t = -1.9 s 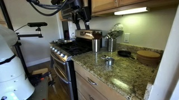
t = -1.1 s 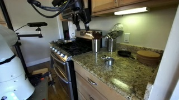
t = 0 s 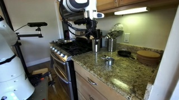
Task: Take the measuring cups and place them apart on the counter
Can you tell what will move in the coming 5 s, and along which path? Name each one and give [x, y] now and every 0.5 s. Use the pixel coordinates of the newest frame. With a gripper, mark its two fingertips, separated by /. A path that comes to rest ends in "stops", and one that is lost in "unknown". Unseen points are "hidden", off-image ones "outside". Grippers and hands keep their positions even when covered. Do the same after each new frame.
gripper: [97, 44]/[89, 43] [103, 47]/[96, 46] [107, 51]/[100, 49] [107, 54]/[101, 52] [107, 57]/[101, 54] [106, 60]/[101, 57] [106, 60]/[101, 57] [105, 59]/[102, 57] [104, 59]/[103, 58] [104, 60]/[103, 59] [106, 59]/[105, 58]

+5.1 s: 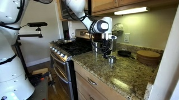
small metal measuring cup: [111, 57] [111, 57] [111, 57] [110, 54] [107, 53] [102, 53] [99, 55] [97, 56] [95, 59] stops
gripper: [107, 59]/[105, 58] [107, 58]/[106, 57] [107, 56]/[105, 55] [107, 54]/[105, 54] [103, 52]/[102, 52] [99, 53]/[97, 53] [96, 54]/[94, 54] [95, 55]/[93, 54] [96, 55]/[92, 54] [99, 54]/[93, 52] [108, 53]/[101, 52]

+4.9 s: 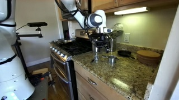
gripper: [107, 53]/[100, 52] [115, 53]/[105, 53] [116, 52]/[106, 53] [119, 52]/[109, 53] [120, 53]/[109, 55] [120, 54]/[110, 55] [121, 55]/[111, 56] [123, 57]/[113, 59] [122, 57]/[113, 59] [121, 58]/[112, 60] [121, 60]/[114, 62]

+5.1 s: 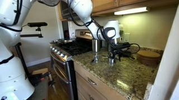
medium metal measuring cup: [113, 59] [113, 59] [113, 59] [114, 59] [115, 59] [116, 58] [115, 56] [114, 55] [113, 56] stops
gripper: [120, 61]/[115, 62] [118, 62]/[118, 62] [118, 62]/[118, 62] [119, 61]/[119, 61] [120, 58]/[120, 59] [120, 58]/[119, 59] [120, 56]/[119, 56] [117, 55]/[117, 55] [116, 56]/[115, 56] stops

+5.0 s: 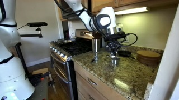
medium metal measuring cup: [113, 56] [113, 58] [113, 59] [113, 61] [113, 62] [113, 63] [113, 64] [111, 63] [109, 62] [109, 63] [110, 63]
gripper: [116, 56]/[115, 56] [116, 57]/[115, 57] [115, 59]/[115, 59] [115, 61]/[114, 61] [115, 62]/[114, 62] [113, 63]/[112, 63] [114, 63]/[113, 63] [113, 63]/[112, 63] [109, 64]/[108, 65] [108, 66]/[107, 66] [109, 66]/[108, 66]

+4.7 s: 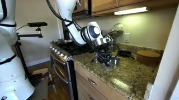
medium metal measuring cup: [109, 63] [111, 63] [112, 64] [113, 64] [113, 64] [111, 63] [111, 63] [110, 64] stops
gripper: [108, 66]/[108, 66] [110, 65]/[109, 66] [111, 65]/[110, 65] [112, 65]/[111, 65] [111, 64]/[111, 64] [109, 63]/[109, 64] [109, 64]/[108, 64] [110, 64]/[106, 65] [112, 62]/[104, 66] [111, 62]/[102, 65] [109, 60]/[100, 62]

